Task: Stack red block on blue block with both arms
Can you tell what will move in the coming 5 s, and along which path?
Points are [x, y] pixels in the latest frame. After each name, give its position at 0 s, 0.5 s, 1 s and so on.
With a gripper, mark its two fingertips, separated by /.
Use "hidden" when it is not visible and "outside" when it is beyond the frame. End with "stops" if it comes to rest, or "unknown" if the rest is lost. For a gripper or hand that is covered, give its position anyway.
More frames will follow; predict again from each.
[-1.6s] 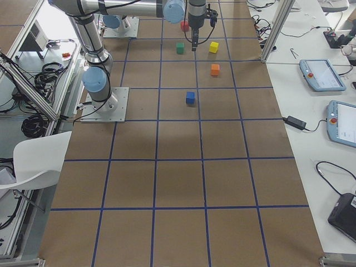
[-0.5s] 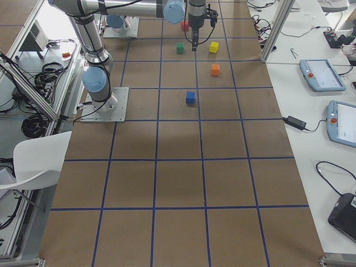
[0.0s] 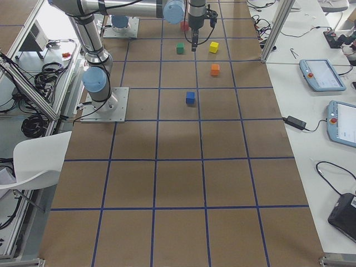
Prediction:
red block: [185, 26] [185, 26] [185, 25] [187, 24] [190, 25] [191, 35] [193, 44] [193, 53] [189, 61] [186, 66] [186, 66]
robot's left gripper: [180, 9]/[181, 15] [179, 16]/[181, 23] [181, 20]/[184, 27] [184, 23]/[185, 27] [190, 19]/[191, 24] [196, 23]/[195, 28] [196, 37]/[196, 42] [193, 51]/[193, 57] [188, 59]/[188, 64] [186, 61]/[186, 68] [187, 51]/[187, 60]

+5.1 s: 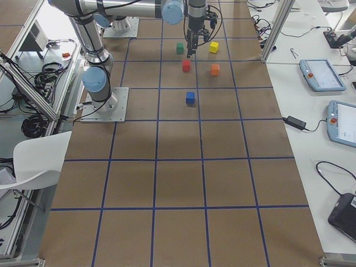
robot's left gripper: [188, 46]/[188, 56] [192, 15]/[194, 23] outside/[187, 1] outside/[185, 1] outside stops
robot's right gripper: [194, 42]/[194, 53] [193, 42]/[193, 53] [193, 42]/[193, 53] [193, 42]/[193, 53] [193, 42]/[193, 53] [191, 43]/[190, 54] [191, 43]/[190, 53] [191, 52]/[190, 61] [188, 56]/[187, 65] [184, 60]/[184, 69] [185, 62]/[185, 69]

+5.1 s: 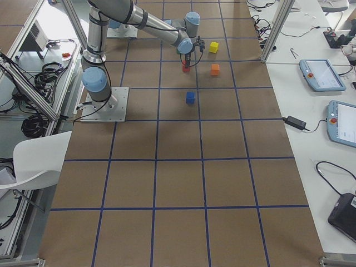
red block: [186, 66] [188, 68] [190, 70] [190, 77] [190, 86] [191, 90] stops
robot's right gripper: [185, 63]/[186, 68] [189, 61]/[190, 66] [190, 66]/[190, 71] [190, 77]/[190, 83] [190, 84]/[191, 90] [192, 88]/[193, 94] [192, 89]/[193, 95] stops

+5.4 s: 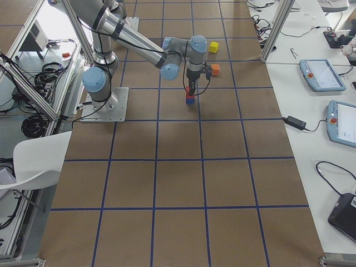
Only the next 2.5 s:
robot's right gripper: [190, 90]/[190, 96] [192, 87]/[192, 96] [197, 75]/[197, 86] [194, 44]/[194, 55] [196, 38]/[195, 49] [197, 40]/[197, 50]

